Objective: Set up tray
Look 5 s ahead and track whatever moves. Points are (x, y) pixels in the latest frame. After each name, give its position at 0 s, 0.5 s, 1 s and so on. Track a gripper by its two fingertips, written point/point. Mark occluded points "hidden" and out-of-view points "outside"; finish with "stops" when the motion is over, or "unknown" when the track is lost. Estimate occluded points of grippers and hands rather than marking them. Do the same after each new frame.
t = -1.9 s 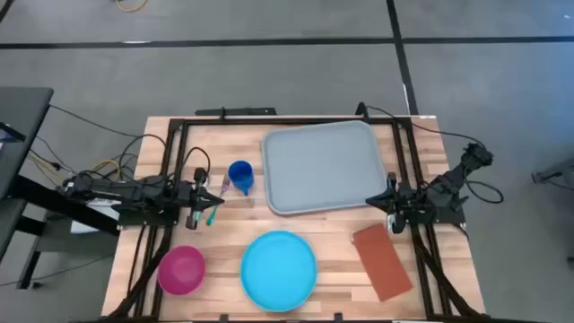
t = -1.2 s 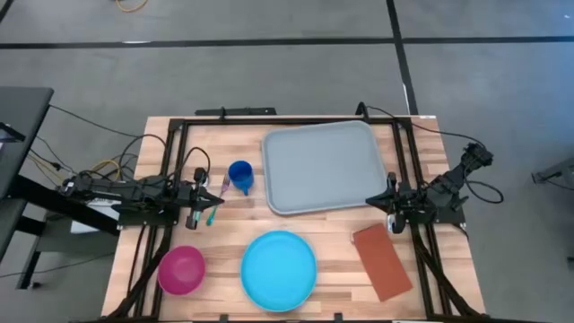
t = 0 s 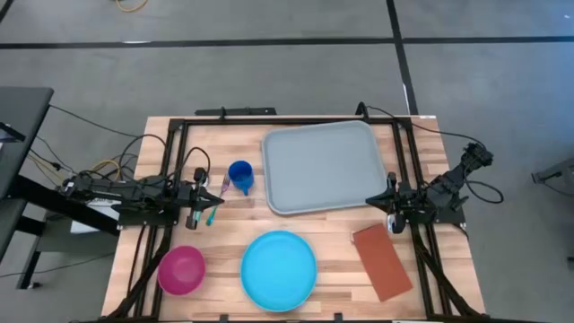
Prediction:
robot's left gripper: (224, 202)/(224, 202) (224, 202)/(224, 202) (225, 199)/(225, 199) (225, 201)/(225, 201) (225, 191)/(225, 191) (223, 181)/(223, 181) (214, 160)/(216, 166) (209, 156)/(212, 162) (214, 160)/(216, 165) stops
robot's right gripper: (365, 201)/(365, 201) (365, 201)/(365, 201) (365, 201)/(365, 201) (365, 201)/(365, 201) (365, 199)/(365, 199) (366, 185)/(366, 185) (367, 168)/(370, 161) (292, 178)/(292, 168) (258, 183)/(254, 173) (251, 182)/(245, 171) (256, 184)/(252, 175)

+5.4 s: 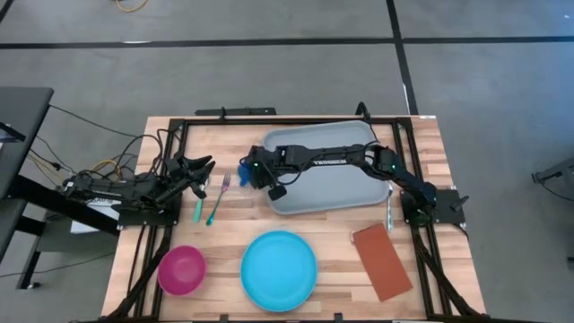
blue mug: (250, 170) (279, 144) (329, 122) (363, 128) (361, 131) (366, 132) (365, 135) hidden hidden (365, 135) (365, 135)
robot's right gripper: (258, 178)/(257, 177) (284, 156)/(284, 155) (334, 130)/(334, 130) (361, 141)/(361, 141) (359, 139)/(360, 138) (367, 139)/(369, 135) (367, 141)/(370, 133) (331, 172)/(332, 163) (308, 230)/(306, 220) (300, 238)/(301, 228) (297, 237)/(300, 227)

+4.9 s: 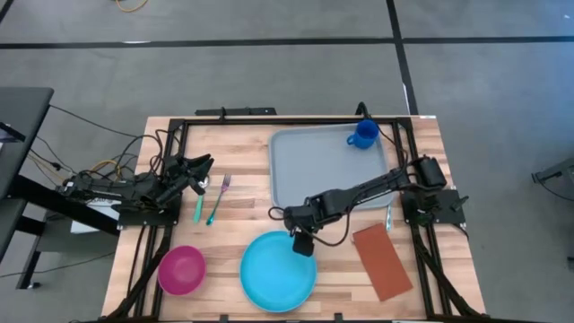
light blue plate: (279, 271) (279, 271) (281, 266) (282, 262) (302, 265) (319, 209) (323, 179) (319, 183) stops
robot's right gripper: (298, 238)/(300, 229) (297, 236)/(300, 227) (302, 238)/(305, 229) (304, 241)/(306, 232) (310, 237)/(310, 236) (339, 167)/(339, 167) (337, 153)/(337, 153) (335, 161)/(336, 159) (331, 160)/(335, 155) (304, 172)/(307, 163) (304, 175)/(304, 165)

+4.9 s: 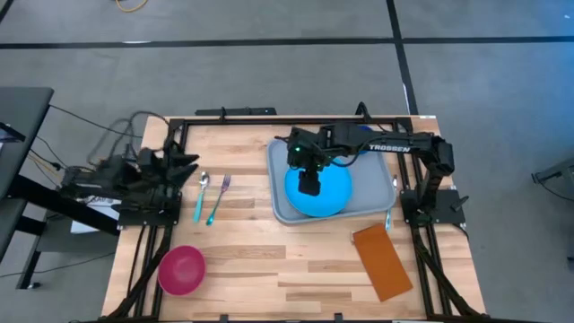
pink bowl: (181, 270) (181, 270) (181, 270) (181, 270) (181, 270) (186, 271) (200, 273) (241, 240) (280, 203) (294, 190) (309, 177)
robot's left gripper: (199, 155)/(199, 163) (208, 181)/(209, 189) (205, 236)/(204, 245) (200, 249)/(198, 257) (202, 253)/(199, 261) (201, 249)/(197, 257) (202, 255)/(202, 255) (243, 218)/(244, 218) (291, 174)/(291, 174) (306, 168)/(306, 168) (302, 161)/(303, 163)
robot's right gripper: (300, 177)/(301, 168) (308, 165)/(308, 155) (314, 152)/(315, 143) (314, 148)/(316, 139) (312, 152)/(315, 143) (310, 158)/(312, 149) (310, 158)/(312, 149) (333, 163)/(334, 154) (347, 134)/(351, 126) (363, 147)/(367, 139) (365, 152)/(371, 145)

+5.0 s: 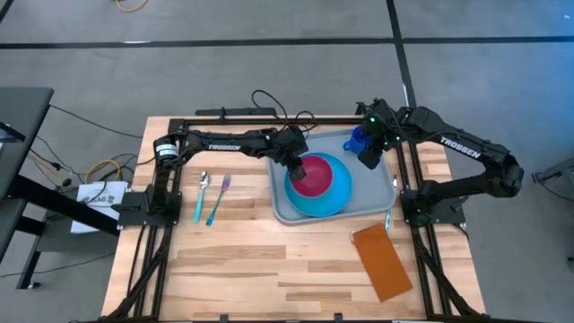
light blue plate: (318, 185) (318, 185) (318, 185) (318, 185) (319, 185) (324, 184) (344, 181) stops
pink bowl: (310, 176) (311, 175) (311, 173) (311, 173) (311, 173) (315, 173) (335, 171) (337, 171) (337, 171) (338, 171) (342, 172)
robot's left gripper: (302, 161)/(303, 163) (301, 155)/(304, 161) (282, 143)/(284, 150) (254, 134)/(254, 134) (246, 139)/(246, 139) stops
robot's right gripper: (365, 152)/(370, 145) (365, 152)/(371, 145) (359, 160)/(363, 154) (346, 185)/(346, 185) (341, 192)/(341, 192) (354, 187)/(354, 187) (375, 181)/(375, 181) (380, 174)/(380, 174) (321, 182)/(321, 182) (336, 171)/(336, 171) (356, 178)/(356, 178)

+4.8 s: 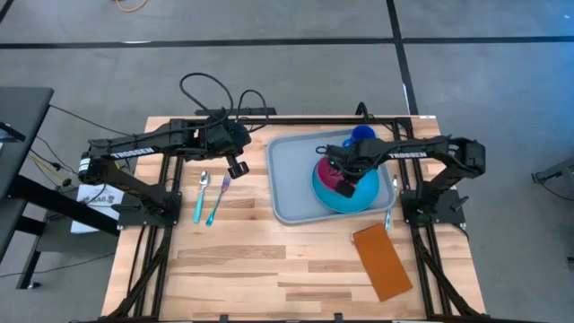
light blue plate: (346, 181) (346, 181) (346, 181) (346, 181) (348, 181) (359, 179) stops
pink bowl: (338, 171) (347, 174) (351, 176) (351, 176) (352, 176) (362, 176) stops
robot's left gripper: (245, 143)/(245, 143) (245, 143)/(245, 143) (245, 142)/(245, 142) (247, 142)/(247, 142) (245, 141)/(245, 141) (245, 141)/(245, 141) (230, 149)/(230, 149) (204, 149)/(204, 149) (221, 165)/(221, 165) (232, 169)/(232, 169) (237, 171)/(237, 171)
robot's right gripper: (350, 176)/(350, 176) (359, 184)/(359, 184) (353, 185)/(353, 185) (301, 190)/(301, 190) (305, 189)/(305, 189) (320, 184)/(320, 184) (312, 185)/(312, 185) (348, 188)/(349, 184) (366, 228)/(368, 218) (378, 240)/(379, 227) (367, 238)/(367, 225)

